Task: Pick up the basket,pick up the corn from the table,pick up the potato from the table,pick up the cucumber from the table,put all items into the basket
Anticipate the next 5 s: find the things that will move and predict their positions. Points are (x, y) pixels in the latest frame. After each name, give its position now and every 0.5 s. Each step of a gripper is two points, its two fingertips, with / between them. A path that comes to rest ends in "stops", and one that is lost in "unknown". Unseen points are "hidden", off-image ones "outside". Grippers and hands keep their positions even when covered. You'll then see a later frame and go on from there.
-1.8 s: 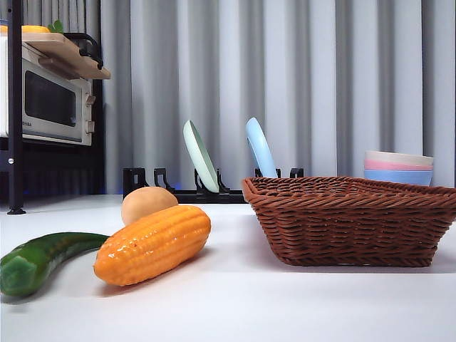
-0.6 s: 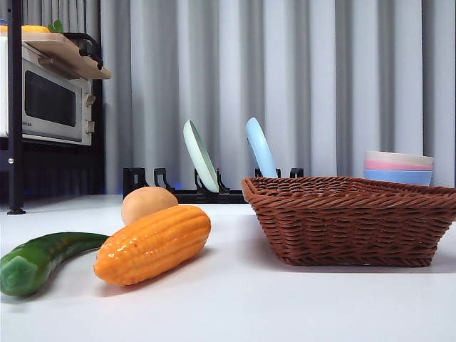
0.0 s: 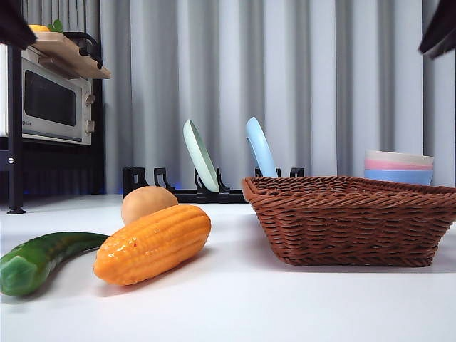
brown wicker basket: (353, 219) (353, 219) (353, 219) (360, 216) (366, 145) (368, 73) (370, 56) (370, 57) (366, 82) (339, 105) (290, 115)
tan potato: (150, 209) (150, 209) (150, 209) (150, 209) (150, 209) (150, 209) (150, 209) (150, 209) (147, 95) (177, 10) (247, 22)
left gripper: (26, 47)/(35, 41) (13, 64)/(53, 35) (8, 71)/(49, 41) (7, 75)/(48, 43) (54, 107)/(105, 76) (111, 158)/(160, 140) (127, 203)/(176, 196) (132, 211)/(176, 207) (128, 97)/(171, 89) (154, 15)/(198, 4) (218, 30)/(268, 21)
right gripper: (420, 50)/(429, 56) (380, 99)/(432, 119) (365, 189)/(409, 200) (382, 203)/(394, 207) (392, 123)/(403, 127) (411, 50)/(421, 55) (417, 32)/(427, 37) (418, 32)/(428, 37) (403, 59)/(413, 64) (369, 82)/(379, 87) (324, 89)/(333, 93)

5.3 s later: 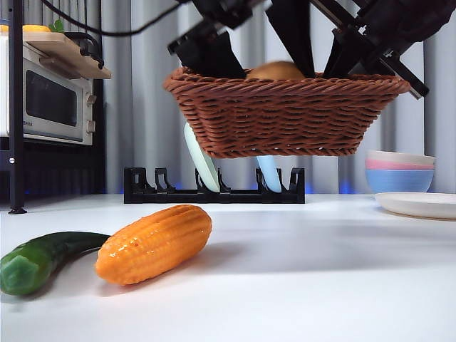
brown wicker basket: (284, 112) (285, 113) (288, 113) (297, 114) (299, 113) (299, 113) (299, 113) (299, 113) (299, 113) (294, 112) (293, 112)
tan potato: (277, 85) (308, 87) (307, 91) (313, 92) (316, 91) (316, 91) (316, 91) (316, 91) (315, 91) (310, 90) (309, 90)
green cucumber: (48, 259) (48, 259) (48, 259) (48, 259) (48, 259) (42, 258) (31, 209) (32, 153) hidden (222, 22) (248, 73)
left gripper: (249, 93)/(311, 83) (236, 50)/(311, 6) outside (0, 106)/(69, 107) (5, 232)/(74, 234) (17, 258)/(72, 262) (6, 173)/(20, 174) (0, 68)/(0, 61) outside outside (234, 77)/(254, 81)
right gripper: (320, 87)/(329, 91) (321, 87)/(330, 91) (324, 87)/(333, 91) (332, 87)/(341, 92) (334, 86)/(343, 90) (334, 86)/(343, 90) (334, 86)/(343, 90) (334, 86)/(343, 90) (334, 86)/(343, 90) (328, 85)/(337, 89) (326, 84)/(336, 88)

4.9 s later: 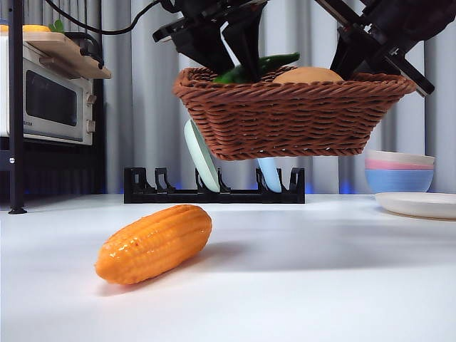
brown wicker basket: (293, 112) (293, 112) (312, 101) (326, 94) (331, 94) (334, 96) (336, 98) (336, 98) (318, 100) (276, 92) (267, 92)
tan potato: (309, 90) (310, 90) (327, 83) (341, 79) (346, 78) (348, 80) (350, 81) (350, 81) (334, 79) (299, 68) (290, 67)
orange corn cob: (153, 245) (153, 245) (153, 245) (153, 245) (153, 245) (150, 244) (147, 243) hidden hidden (227, 26) hidden
left gripper: (234, 77)/(254, 81) outside (70, 63)/(134, 26) (115, 136)/(184, 115) (141, 214)/(211, 215) (144, 229)/(199, 237) (147, 229)/(187, 239) outside outside (209, 21)/(250, 16) (201, 63)/(247, 58)
right gripper: (326, 84)/(336, 88) (327, 84)/(336, 88) (347, 76)/(355, 80) (362, 71)/(371, 75) (368, 70)/(376, 75) (371, 72)/(379, 76) (373, 73)/(381, 78) (373, 73)/(381, 78) (354, 72)/(363, 76) (315, 64)/(325, 68) (307, 63)/(317, 67)

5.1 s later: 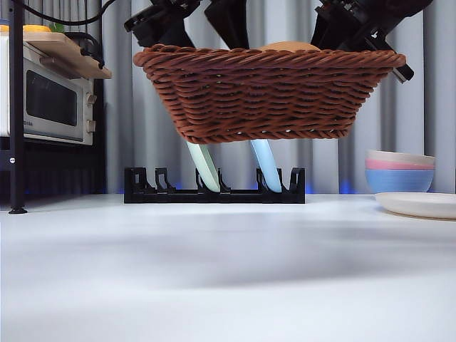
brown wicker basket: (267, 93) (247, 140) (237, 206) (235, 219) stops
tan potato: (290, 67) (266, 115) (256, 185) (254, 199) stops
orange corn cob: hidden (205, 121) (203, 187) (202, 201) stops
right gripper: (306, 63)/(316, 67) (298, 108)/(309, 113) (288, 180)/(313, 188) (275, 138)/(327, 164) (287, 58)/(335, 88) outside outside (387, 0)/(419, 5) (385, 0)/(417, 9) stops

